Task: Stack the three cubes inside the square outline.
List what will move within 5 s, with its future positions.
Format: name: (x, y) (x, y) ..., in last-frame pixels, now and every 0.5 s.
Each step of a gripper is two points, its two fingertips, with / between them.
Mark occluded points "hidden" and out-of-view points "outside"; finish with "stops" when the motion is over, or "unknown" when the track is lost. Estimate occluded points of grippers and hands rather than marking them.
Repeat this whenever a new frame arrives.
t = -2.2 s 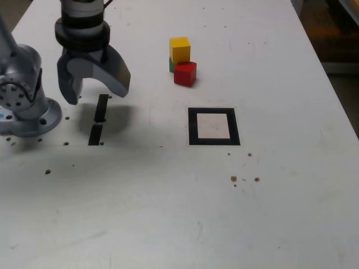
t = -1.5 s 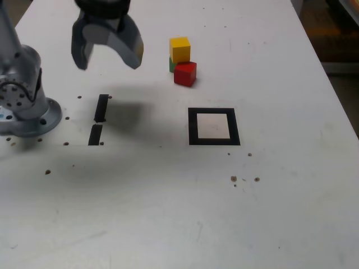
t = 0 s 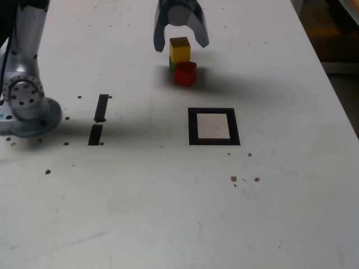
yellow cube: (180, 50) (180, 49) (195, 45) (222, 49) (231, 72) (235, 80) stops
red cube: (185, 74) (186, 73) (186, 72) (186, 72) (186, 72) (186, 72) (186, 72) (186, 72) (186, 72) (189, 73) (195, 80)
gripper: (199, 58)/(163, 48) (187, 62)/(168, 58) (194, 42)/(180, 40) (234, 69)/(222, 66) (244, 87)/(220, 80) (256, 89)/(218, 78) (219, 61)/(177, 49) (205, 81)/(166, 72) (195, 87)/(170, 80) (191, 85)/(182, 83) (175, 63)/(168, 61)

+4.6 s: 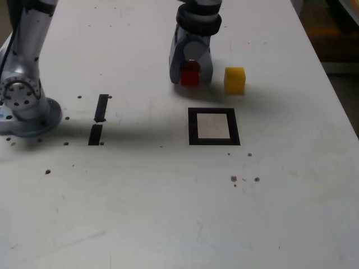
yellow cube: (235, 80) (235, 80) (235, 80) (235, 80) (235, 80) (235, 80) (235, 80) (235, 80) (235, 80) (231, 80) (223, 58)
red cube: (190, 73) (196, 82) (202, 92) (209, 108) (211, 118) stops
gripper: (189, 84)/(182, 82) (180, 70)/(172, 69) (199, 105)/(191, 103) (205, 120)/(198, 118) (208, 129)/(200, 127) (240, 135)/(194, 126) (254, 91)/(204, 83) (256, 81)/(215, 73) (247, 89)/(216, 83) (234, 90)/(219, 87) (224, 69)/(215, 67)

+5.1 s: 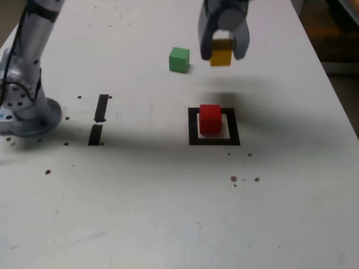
yellow cube: (222, 52) (213, 81) (211, 96) (211, 102) stops
gripper: (222, 59)/(212, 57) (208, 87)/(197, 85) (207, 105)/(196, 103) (213, 109)/(199, 107) (222, 109)/(202, 107) (242, 115)/(199, 109) (234, 90)/(183, 82) (195, 43)/(149, 29) (194, 48)/(151, 36) (204, 68)/(164, 56) (191, 73)/(166, 66)

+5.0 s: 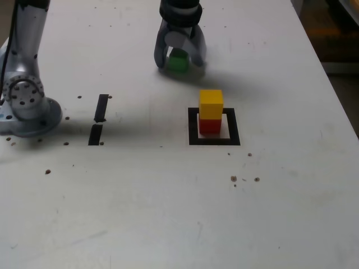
green cube: (179, 60) (177, 60) (179, 36) (167, 30) (187, 54) (207, 69) (211, 80) (213, 87) stops
gripper: (191, 73)/(166, 66) (180, 67)/(170, 64) (179, 41)/(174, 40) (169, 36)/(163, 35) (184, 62)/(177, 61) (203, 74)/(197, 73) (207, 85)/(201, 84) (218, 95)/(201, 92) (244, 100)/(194, 89) (226, 53)/(169, 45) (162, 68)/(109, 54)

